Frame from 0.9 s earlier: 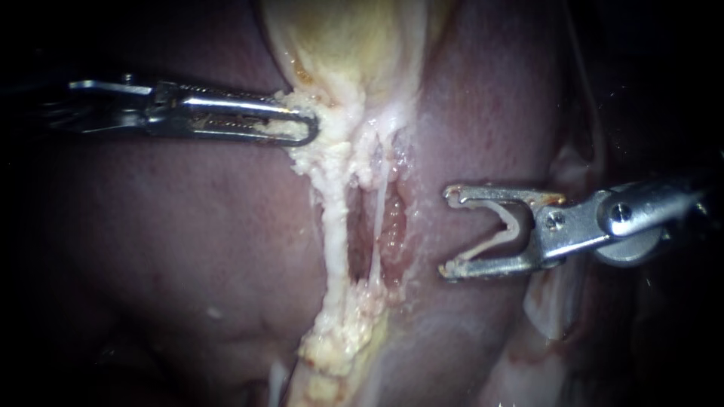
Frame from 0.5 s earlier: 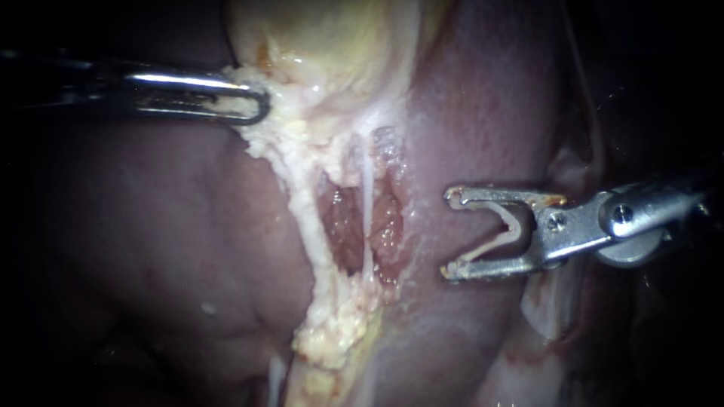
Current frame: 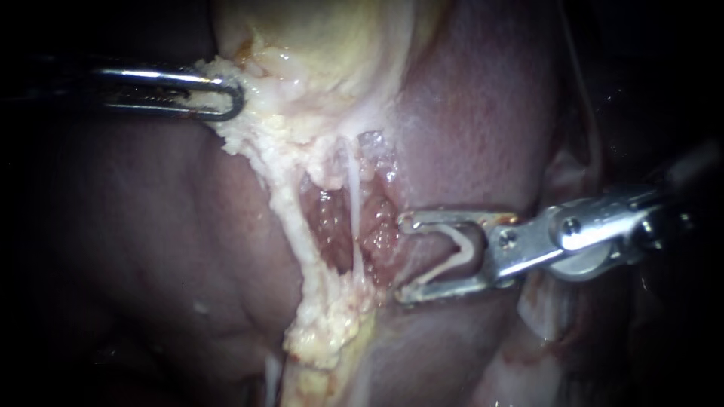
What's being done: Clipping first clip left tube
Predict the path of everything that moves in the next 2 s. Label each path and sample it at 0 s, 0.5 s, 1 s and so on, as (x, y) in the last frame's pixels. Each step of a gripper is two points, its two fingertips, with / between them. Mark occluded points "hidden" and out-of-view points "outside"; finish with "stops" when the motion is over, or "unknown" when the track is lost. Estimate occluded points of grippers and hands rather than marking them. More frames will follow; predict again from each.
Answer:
white surgical clip: (441, 252) (366, 265) (328, 276) (311, 314) (316, 328)
right gripper: (400, 220)/(397, 295) (327, 235)/(325, 306) (300, 244)/(285, 315) (268, 287)/(273, 358) (273, 303)/(278, 371)

